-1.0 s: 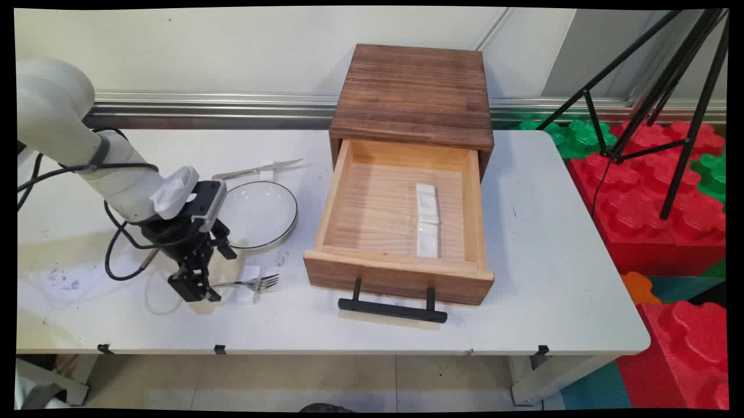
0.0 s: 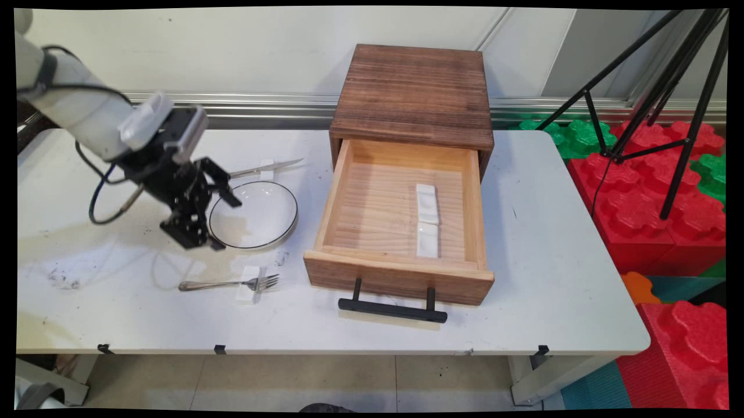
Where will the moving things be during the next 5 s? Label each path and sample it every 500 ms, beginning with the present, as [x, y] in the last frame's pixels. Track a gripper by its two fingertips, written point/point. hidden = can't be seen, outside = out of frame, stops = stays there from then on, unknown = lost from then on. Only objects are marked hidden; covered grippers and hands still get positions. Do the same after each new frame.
silver table knife: [257, 170] [257, 170] [257, 170] [257, 170] [257, 170] [257, 170] [257, 168] [255, 166] [251, 161] [245, 151] [253, 139]
black robot gripper: [222, 247]/[238, 204] [229, 207]/[243, 167] [237, 180]/[246, 144] [238, 173]/[243, 139] [244, 178]/[248, 145] [249, 180]/[252, 149] [252, 176]/[254, 160] [251, 172]/[253, 164] [246, 168]/[249, 160] [240, 157]/[243, 150] [247, 148]/[250, 139]

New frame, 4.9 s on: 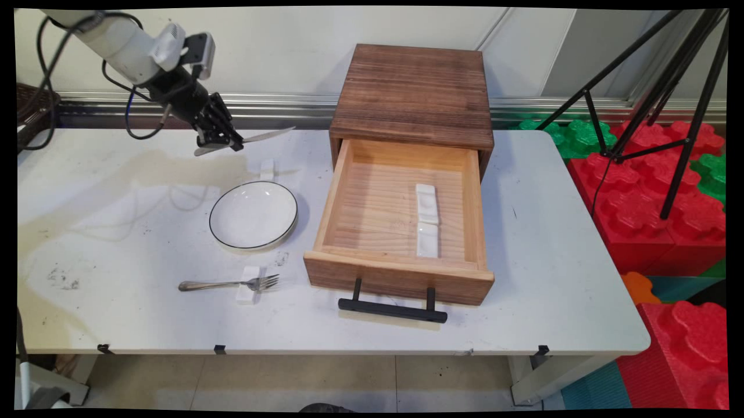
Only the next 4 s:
silver table knife: [244, 140] [279, 135] [313, 130] [359, 131] [402, 142] [418, 161] [420, 179] [417, 191] [415, 195]
black robot gripper: [238, 149]/[242, 140] [271, 145]/[274, 137] [303, 142]/[307, 133] [348, 145]/[352, 136] [391, 154]/[395, 146] [409, 171]/[412, 163] [413, 188]/[416, 180] [410, 199]/[413, 191] [408, 203]/[410, 195]

